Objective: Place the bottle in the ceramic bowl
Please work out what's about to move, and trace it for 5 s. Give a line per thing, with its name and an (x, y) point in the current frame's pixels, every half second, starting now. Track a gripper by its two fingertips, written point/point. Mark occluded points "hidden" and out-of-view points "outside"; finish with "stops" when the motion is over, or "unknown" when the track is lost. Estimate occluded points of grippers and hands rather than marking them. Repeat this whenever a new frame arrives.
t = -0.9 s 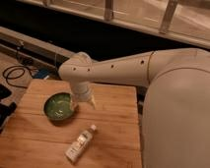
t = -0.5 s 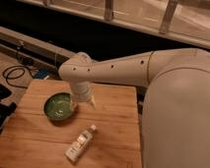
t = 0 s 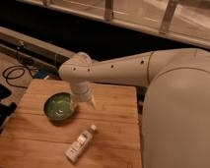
small white-labelled plastic bottle: (80, 145) (80, 145) (80, 145) (80, 145) (80, 145) (80, 145) (80, 145) (80, 145) (81, 148) (83, 150) (84, 149)
robot's right gripper: (74, 110)/(94, 108) (74, 110)/(94, 108) (74, 110)/(94, 108) (79, 122)/(99, 121) (83, 130)/(102, 130) (82, 131)/(101, 131) (80, 133)/(99, 133) (79, 133)/(99, 133) (79, 139)/(98, 140) (82, 143)/(94, 143) (88, 142)/(89, 142)

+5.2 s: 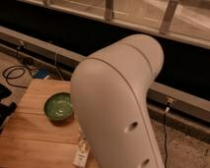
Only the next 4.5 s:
small white-labelled plastic bottle: (84, 149) (89, 139) (85, 124) (80, 117) (79, 114) (70, 105) (65, 101) (65, 101) (64, 102) (61, 102)
robot's right gripper: (88, 141)/(89, 141) (92, 133)/(93, 133) (88, 114)/(89, 115) (82, 110)/(83, 111) (81, 108)/(82, 108) (69, 98)/(70, 98) (63, 95)/(64, 95) (58, 94)/(69, 96) (55, 93)/(73, 96) (55, 93)/(73, 96)

